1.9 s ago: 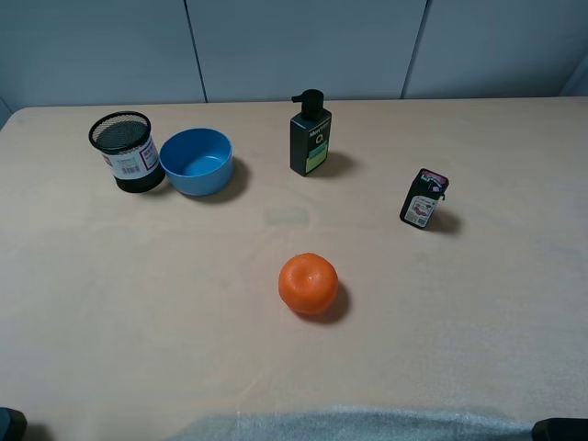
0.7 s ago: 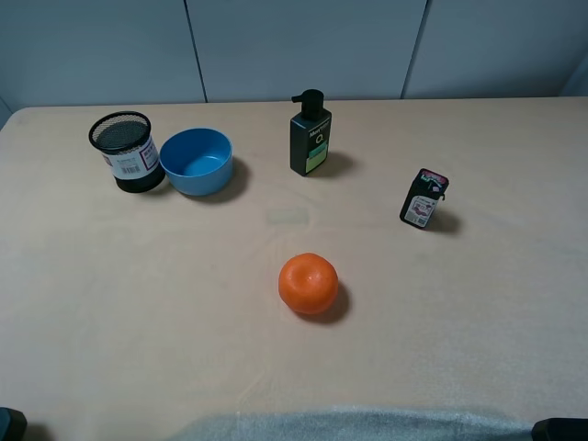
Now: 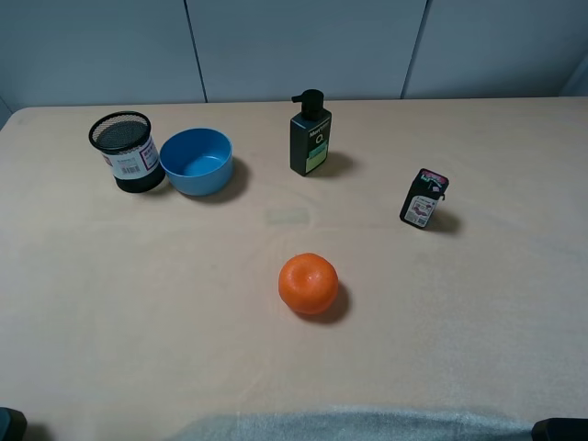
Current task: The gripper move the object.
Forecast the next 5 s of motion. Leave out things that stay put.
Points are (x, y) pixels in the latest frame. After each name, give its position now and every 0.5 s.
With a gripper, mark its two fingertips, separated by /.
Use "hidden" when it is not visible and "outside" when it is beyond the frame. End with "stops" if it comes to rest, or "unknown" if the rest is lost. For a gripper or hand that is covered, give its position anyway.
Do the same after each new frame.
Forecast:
black robot gripper: outside outside outside outside (560, 122)/(583, 109) (477, 171)/(527, 134) (422, 174)/(461, 132) (416, 190)/(451, 148) (413, 201)/(445, 160) (413, 204)/(444, 164) (408, 210)/(439, 170)

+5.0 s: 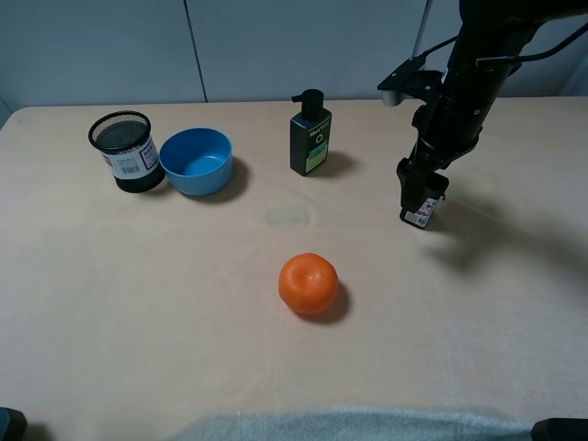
small black box with label: (424, 198) (424, 198) (424, 198) (424, 198) (424, 198) (424, 199) (422, 200) (423, 201) (424, 178) (427, 124) (416, 86)
black robot gripper: (408, 210)/(438, 171) (406, 221)/(435, 182) (406, 224)/(435, 185) (405, 227)/(435, 189) (403, 230)/(433, 192) (404, 229)/(431, 196) (410, 223)/(426, 202) (414, 221)/(426, 205) (415, 199)/(427, 183) (416, 148)/(429, 130) (405, 112)/(418, 94)

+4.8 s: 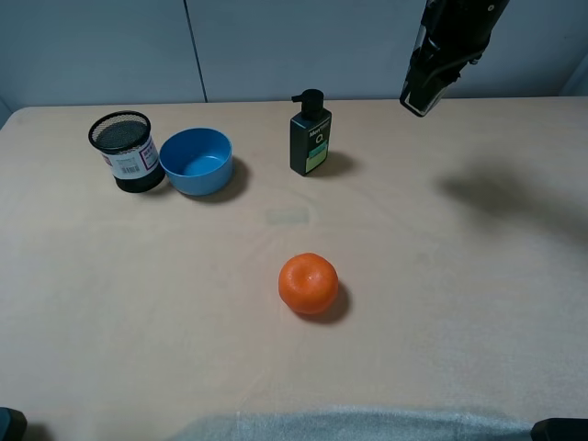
small black box with label: (428, 81) (397, 95) (367, 108) (345, 115) (353, 126) (362, 137) (370, 144) stops
black robot gripper: (416, 107)/(430, 89) (387, 120)/(399, 102) (359, 133)/(369, 115) (339, 140)/(348, 121) (347, 148)/(356, 131) (356, 157)/(365, 141) (364, 162)/(372, 147) (368, 161)/(377, 146) (370, 161)/(379, 147) (368, 163)/(377, 148) (367, 165)/(376, 149)

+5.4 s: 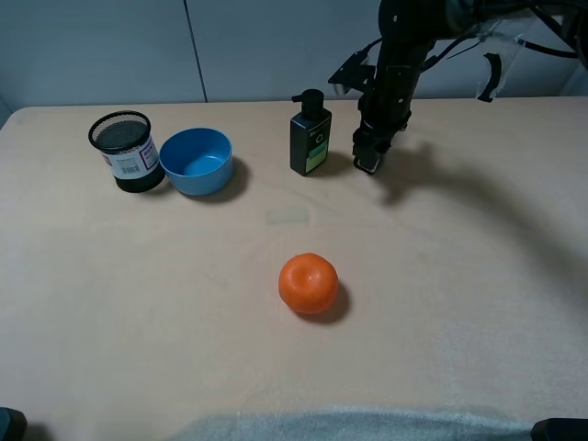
black robot gripper: (366, 166)/(376, 150) (361, 172)/(380, 144) (360, 169)/(384, 136) (365, 149)/(390, 117) (379, 108)/(407, 79) (406, 31)/(437, 21) outside outside outside outside outside

